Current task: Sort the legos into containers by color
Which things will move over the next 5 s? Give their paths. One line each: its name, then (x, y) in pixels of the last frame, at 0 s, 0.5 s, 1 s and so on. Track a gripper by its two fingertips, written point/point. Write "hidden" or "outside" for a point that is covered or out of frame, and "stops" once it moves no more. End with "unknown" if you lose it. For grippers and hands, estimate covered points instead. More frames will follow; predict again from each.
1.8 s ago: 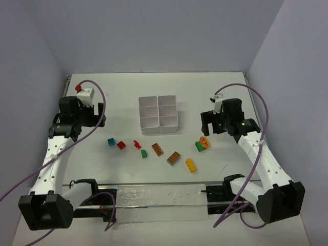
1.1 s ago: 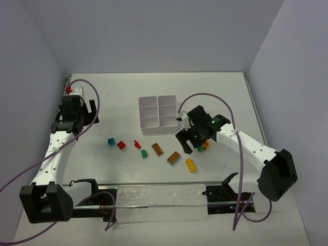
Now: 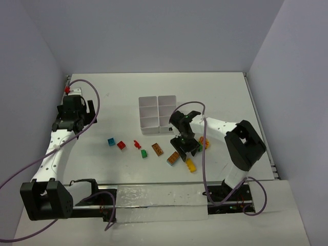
yellow lego brick: (191, 165) (191, 165) (190, 162) (184, 145) (178, 100) (173, 92) (169, 94) (168, 95) (167, 98) (166, 101) (168, 101)
robot's left gripper: (72, 121)/(91, 117) (72, 121)/(91, 118) (71, 119)/(90, 116) (77, 115)/(96, 113) (82, 106)/(101, 106) (85, 106)/(103, 106) (86, 105)/(103, 105) stops
robot's right gripper: (184, 161)/(193, 155) (184, 163)/(192, 157) (186, 162)/(190, 159) (180, 140)/(184, 137) (178, 90)/(183, 87) (172, 83)/(177, 81) (168, 87)/(173, 86) (167, 89)/(172, 87) (165, 91)/(170, 89) (161, 96)/(173, 91) (164, 93)/(176, 88)

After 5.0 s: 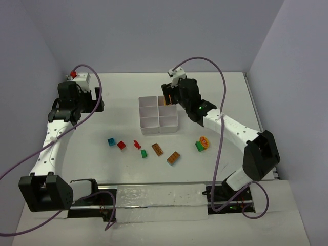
robot's right gripper: (164, 93)/(176, 88) (158, 96)/(169, 93) (160, 98)/(171, 96) (162, 98)/(169, 96) (162, 95)/(175, 93) (161, 98)/(173, 96) (164, 98)/(171, 97) (163, 99)/(171, 98) (164, 99)/(170, 99) (169, 98)/(176, 97) (165, 94)/(172, 92)

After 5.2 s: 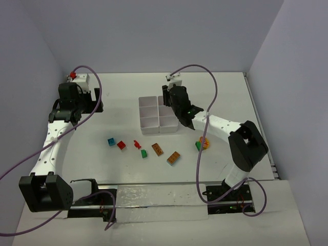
round orange-yellow lego piece: (204, 142) (204, 142) (204, 142) (204, 142) (204, 142) (204, 143) (204, 143) (203, 143) (203, 143) (201, 138) (193, 123)
larger green lego brick: (200, 146) (200, 146) (200, 146) (200, 146) (200, 146) (199, 147) (199, 147) (199, 147) (199, 147) (196, 142) (188, 126)
robot's left gripper: (85, 105)/(102, 104) (84, 105)/(102, 104) (85, 104)/(102, 104) (93, 105)/(109, 109) (105, 105)/(119, 112) (107, 106)/(120, 113) (106, 107)/(119, 113) (106, 107)/(119, 114) (105, 107)/(119, 113) (105, 107)/(119, 113) (111, 105)/(124, 109)
robot's right gripper: (165, 93)/(171, 92) (164, 96)/(170, 95) (159, 99)/(173, 96) (180, 102)/(194, 92) (212, 146)/(212, 131) (210, 152)/(204, 137) (207, 149)/(201, 134) (208, 150)/(200, 136) (206, 151)/(198, 137) (206, 150)/(199, 140) (199, 136)/(197, 124)

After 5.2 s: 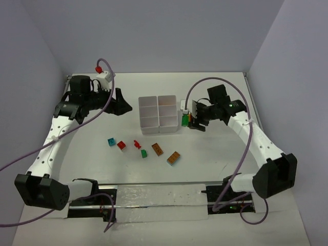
round orange-yellow lego piece: (190, 118) (169, 124) (163, 125) (163, 125) (162, 124) (166, 120) (171, 110) (163, 99) (163, 100) (164, 101) (166, 103)
larger green lego brick: (185, 120) (164, 125) (158, 125) (158, 125) (155, 122) (147, 115) (134, 104) (129, 97) stops
robot's left gripper: (120, 104)/(132, 108) (144, 118)/(153, 120) (152, 120)/(159, 121) (157, 122)/(160, 122) (158, 121)/(160, 120) (143, 110)/(145, 109) (131, 99)/(134, 98) (127, 94)/(130, 94) stops
robot's right gripper: (190, 128)/(190, 114) (167, 131)/(170, 117) (163, 133)/(166, 119) (162, 132)/(165, 118) (162, 131)/(165, 117) (165, 131)/(169, 117) (161, 105)/(173, 99) (159, 101)/(172, 98) stops

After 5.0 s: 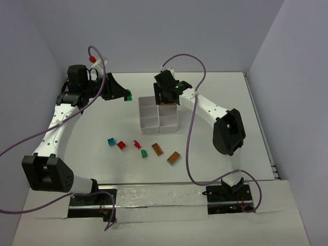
larger green lego brick: (128, 95) (127, 94) (142, 94) hidden hidden hidden hidden hidden hidden hidden hidden
robot's left gripper: (126, 93)/(129, 92) (124, 92)/(127, 91) (139, 91)/(144, 91) (142, 93)/(147, 93) (140, 96)/(145, 97) (142, 94)/(148, 95) (140, 95)/(152, 97) (138, 97)/(150, 103) (142, 140)/(147, 152) (143, 149)/(146, 159) (144, 151)/(146, 155)
robot's right gripper: (160, 101)/(174, 99) (158, 99)/(175, 97) (181, 83)/(199, 83) (184, 92)/(202, 93) (184, 92)/(202, 93) (183, 92)/(201, 93) (183, 92)/(201, 93) (178, 105)/(195, 103) (187, 107)/(203, 105) (193, 108)/(209, 107) (192, 108)/(208, 107)

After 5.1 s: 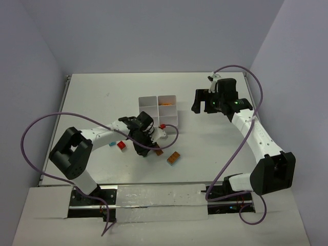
robot's left gripper: (144, 151)/(146, 155) (150, 103)/(155, 105) (143, 100)/(148, 100) (143, 102)/(150, 102) (135, 100)/(151, 103) (118, 130)/(124, 145) (129, 127)/(126, 141) (139, 136)/(135, 145) (140, 140)/(136, 148) (138, 140)/(136, 144) (136, 144)/(136, 144)

